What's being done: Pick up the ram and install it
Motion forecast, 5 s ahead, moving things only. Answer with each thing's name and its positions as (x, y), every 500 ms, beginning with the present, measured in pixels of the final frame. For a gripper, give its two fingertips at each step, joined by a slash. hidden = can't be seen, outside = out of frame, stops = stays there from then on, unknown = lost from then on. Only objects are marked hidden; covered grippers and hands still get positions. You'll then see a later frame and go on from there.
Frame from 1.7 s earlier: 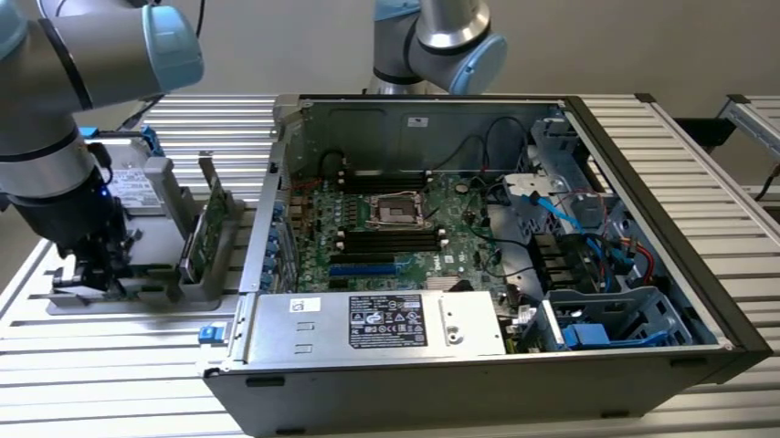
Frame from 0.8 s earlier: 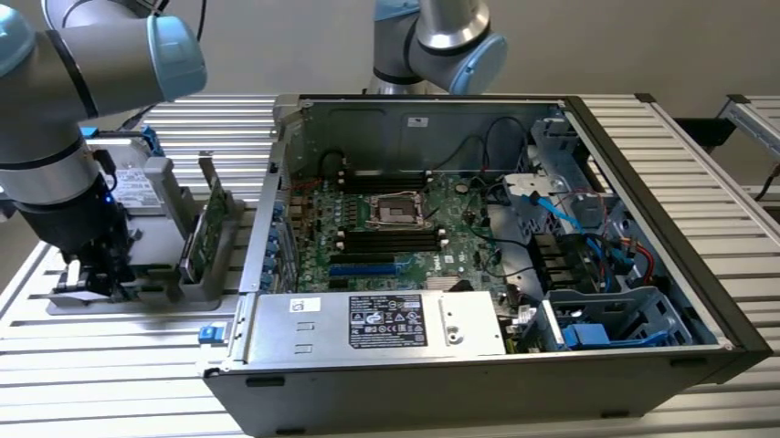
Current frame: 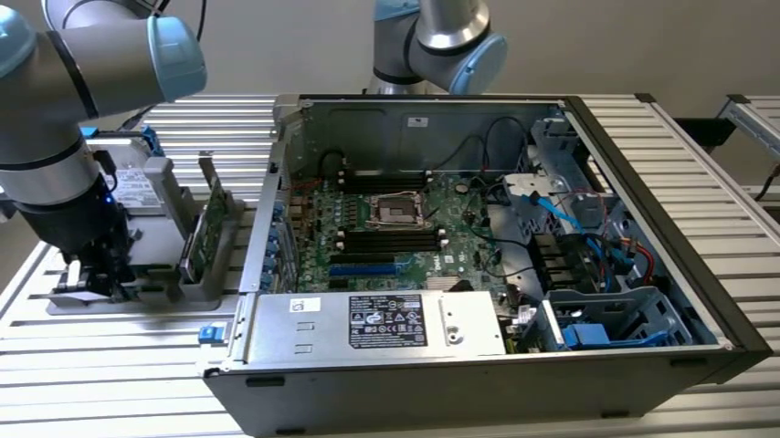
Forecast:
gripper: (123, 282)/(117, 299) (124, 280)/(117, 301) (124, 277)/(115, 304) (123, 282)/(117, 300) (121, 290)/(120, 293) (121, 290)/(120, 293) (121, 290)/(120, 293) (120, 289)/(119, 292) (119, 287)/(118, 290) (117, 285)/(116, 287) (114, 281)/(113, 284)

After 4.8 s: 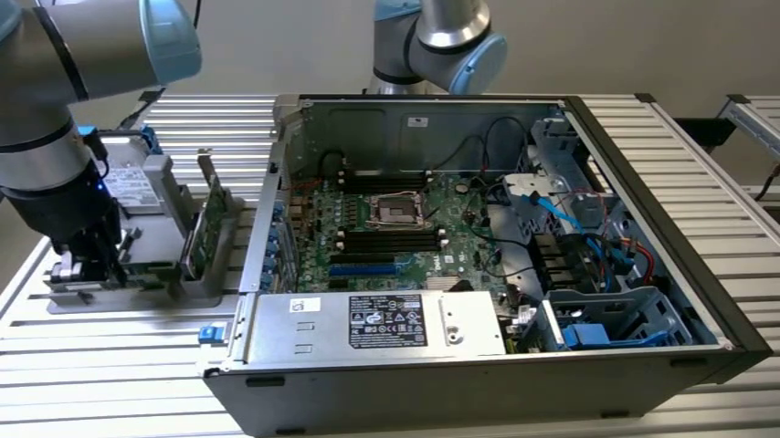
green RAM stick: (106, 281) (103, 277) (100, 274) (96, 270) (93, 262) (90, 255) (87, 247) (92, 236) (97, 226) (103, 215) (111, 207)
gripper: (115, 283)/(114, 285) (112, 279)/(112, 281) (110, 274)/(109, 276) (108, 269)/(107, 271) (105, 263)/(104, 265) (102, 255)/(101, 257) (101, 244)/(100, 247) (101, 233)/(100, 235) (109, 223)/(108, 226) (118, 214)/(117, 217) (127, 205)/(126, 208)

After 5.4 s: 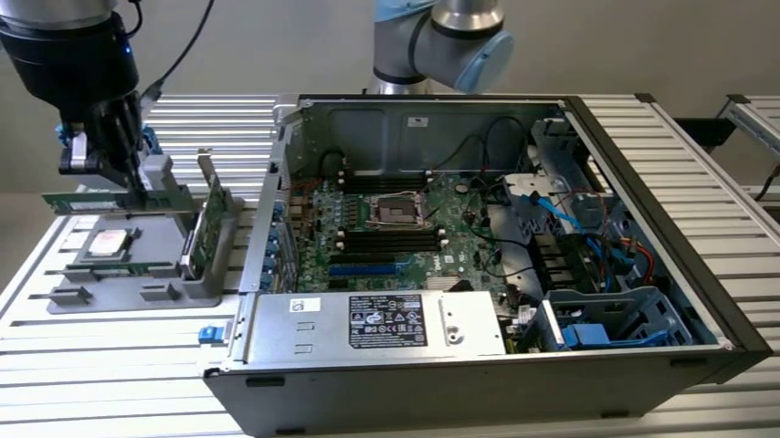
green RAM stick: (118, 201) (134, 196) (149, 191) (165, 187) (180, 182) (215, 177) (241, 176) (266, 174) (289, 172) (310, 169) (330, 167)
gripper: (134, 199)/(133, 201) (147, 192)/(146, 194) (162, 185)/(161, 188) (180, 181)/(180, 183) (202, 177)/(201, 180) (229, 174)/(229, 177) (254, 172)/(254, 174) (279, 171)/(279, 174) (302, 170)/(303, 172) (325, 168)/(326, 170) (345, 163)/(346, 166)

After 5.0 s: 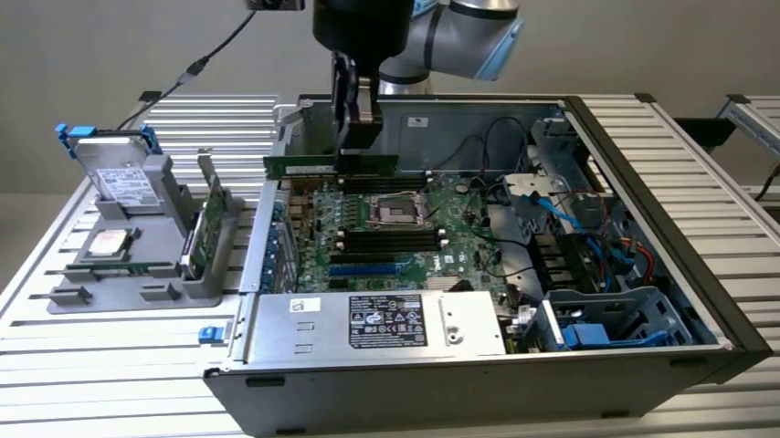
green RAM stick: (330, 167) (344, 162) (358, 157) (372, 152) (386, 147) (389, 146) (392, 144) (395, 142) stops
gripper: (345, 163)/(346, 166) (362, 157)/(362, 159) (377, 152)/(378, 154) (389, 147)/(390, 149) (397, 145)/(398, 146) (403, 143)/(404, 145) (407, 143)/(408, 145) (408, 141)/(408, 143) (408, 138)/(409, 140) stops

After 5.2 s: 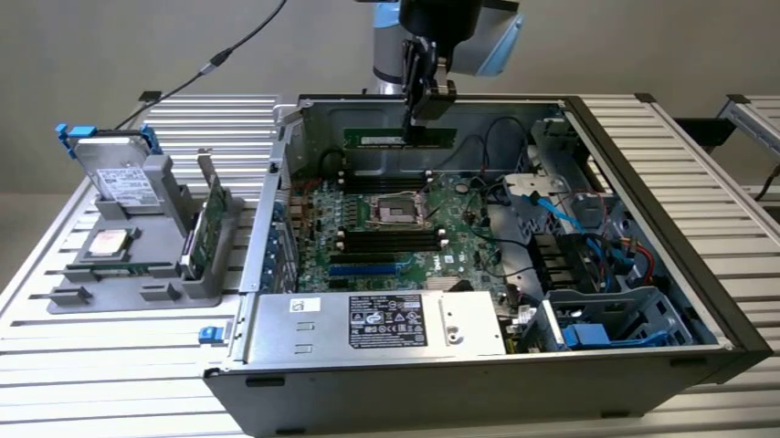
green RAM stick: (400, 139) (400, 139) (399, 140) (399, 142) (398, 147) (395, 152) (392, 157) (392, 168) (391, 179) (391, 188) (391, 195)
gripper: (411, 135)/(411, 137) (411, 135)/(411, 137) (411, 135)/(411, 137) (410, 138)/(411, 140) (409, 143)/(410, 144) (408, 148)/(408, 150) (404, 153)/(404, 155) (402, 161)/(402, 163) (402, 175)/(403, 176) (403, 186)/(403, 188) (403, 192)/(403, 193)

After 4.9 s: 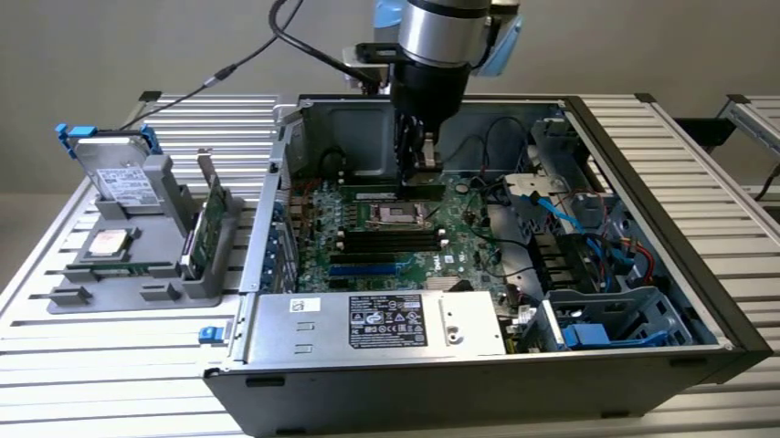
green RAM stick: (391, 193) (392, 200) (393, 206) (393, 212) (394, 218) (395, 224) (393, 228) (392, 232) stops
gripper: (403, 190)/(403, 192) (403, 197)/(403, 199) (403, 203)/(404, 205) (403, 208)/(404, 210) (404, 214)/(405, 216) (404, 219)/(405, 221) (404, 223)/(405, 226) (404, 228)/(404, 230) stops

